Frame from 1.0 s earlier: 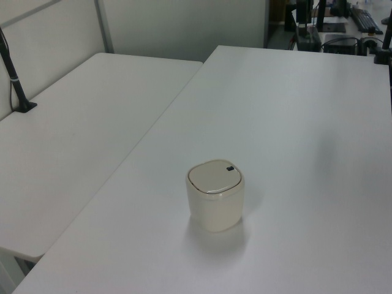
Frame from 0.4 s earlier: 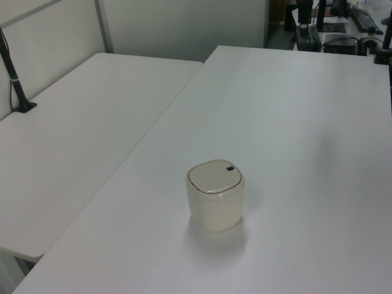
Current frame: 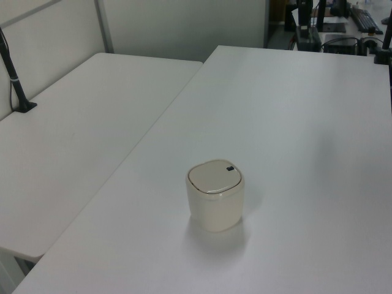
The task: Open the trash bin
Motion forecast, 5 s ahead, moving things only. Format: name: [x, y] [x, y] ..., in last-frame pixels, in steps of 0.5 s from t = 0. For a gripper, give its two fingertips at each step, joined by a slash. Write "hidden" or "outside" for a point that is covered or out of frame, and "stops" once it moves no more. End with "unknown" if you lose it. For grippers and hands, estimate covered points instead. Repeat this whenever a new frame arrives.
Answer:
cream trash bin lid: [214, 177] [214, 177] [214, 177] [214, 177] [214, 177] [214, 177] [213, 176] [208, 169] [198, 167] stops
gripper: [308, 28]/[305, 37] [306, 36]/[306, 37] [294, 48]/[294, 48] [263, 90]/[263, 90] [235, 137]/[235, 137] [226, 168]/[226, 168] [225, 172]/[225, 172] [226, 133]/[226, 133] [257, 81]/[257, 82] [279, 55]/[279, 55] [292, 44]/[292, 46]

